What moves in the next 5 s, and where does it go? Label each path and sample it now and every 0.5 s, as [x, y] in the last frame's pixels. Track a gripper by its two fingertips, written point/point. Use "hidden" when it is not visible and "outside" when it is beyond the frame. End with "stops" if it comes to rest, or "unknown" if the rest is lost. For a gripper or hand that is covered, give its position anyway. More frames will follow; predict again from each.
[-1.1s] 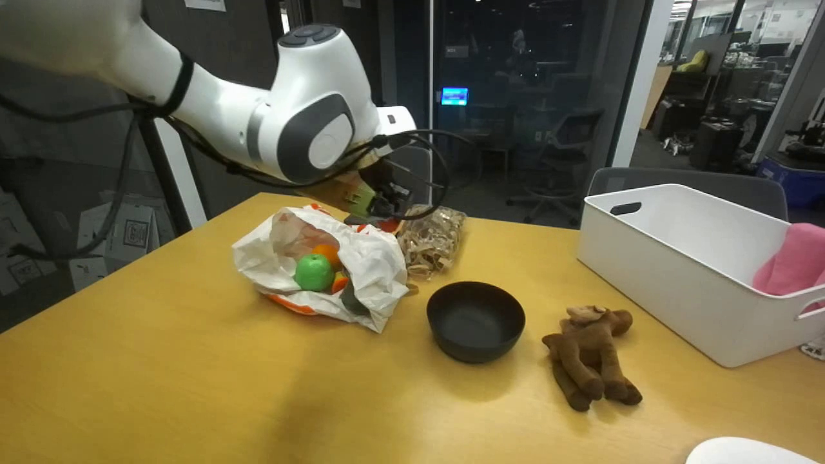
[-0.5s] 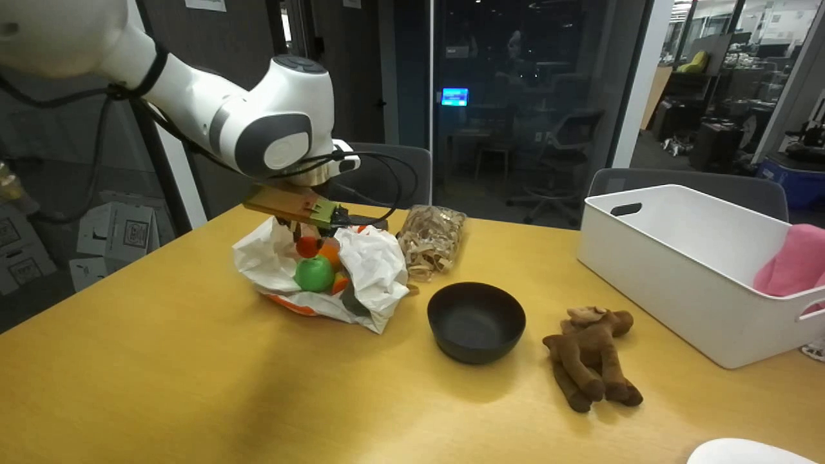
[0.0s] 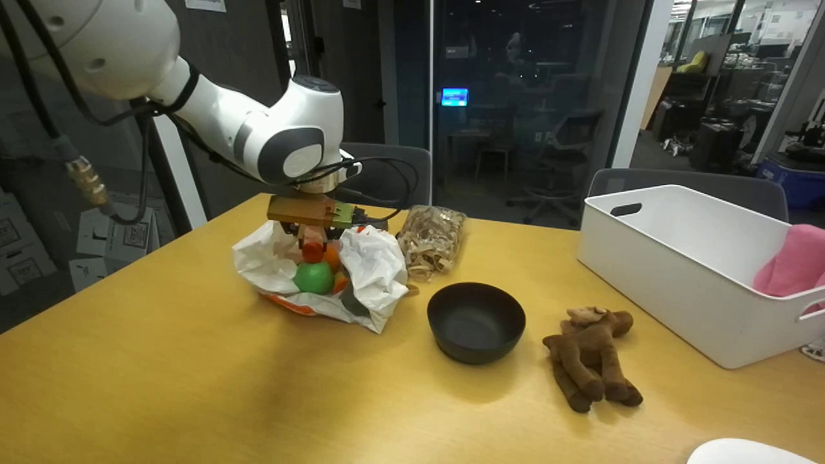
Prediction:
gripper: [324, 249]/[304, 247] [316, 237]/[291, 237] [329, 241]/[287, 242] [330, 246]/[283, 242] [321, 258]/[272, 251] [286, 246]/[240, 249] [300, 255]/[267, 262] [278, 253]/[268, 253] [275, 254]/[247, 252] [268, 250]/[224, 242] [267, 264]/[226, 258]

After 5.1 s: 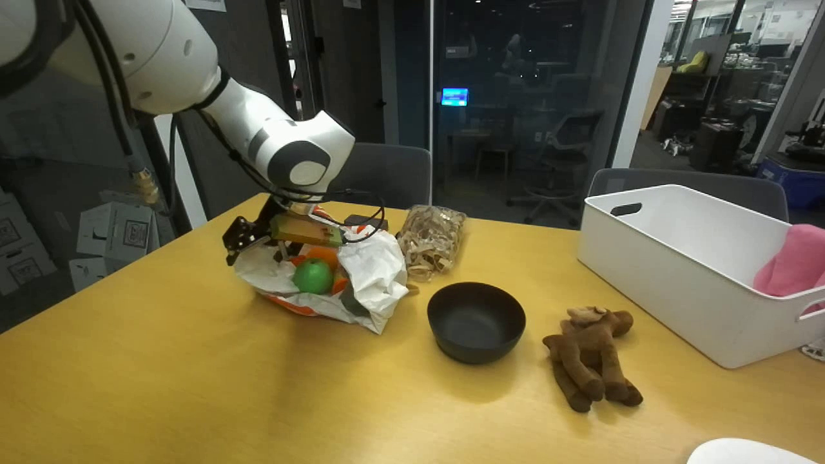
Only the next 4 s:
white and orange plastic bag: [325, 273] [329, 273] [330, 272] [329, 266] [331, 253] [328, 241] [330, 251] stops
dark green avocado: [356, 300] [356, 300] [356, 300] [359, 300] [370, 293] [369, 287] [366, 293] stops
gripper: [272, 268]/[231, 265] [269, 269]/[251, 269] [263, 264]/[261, 264] [264, 241]/[262, 241] [269, 195]/[267, 195] [262, 172]/[260, 172] [282, 207]/[268, 209] [289, 180]/[245, 184] [297, 164]/[244, 168]

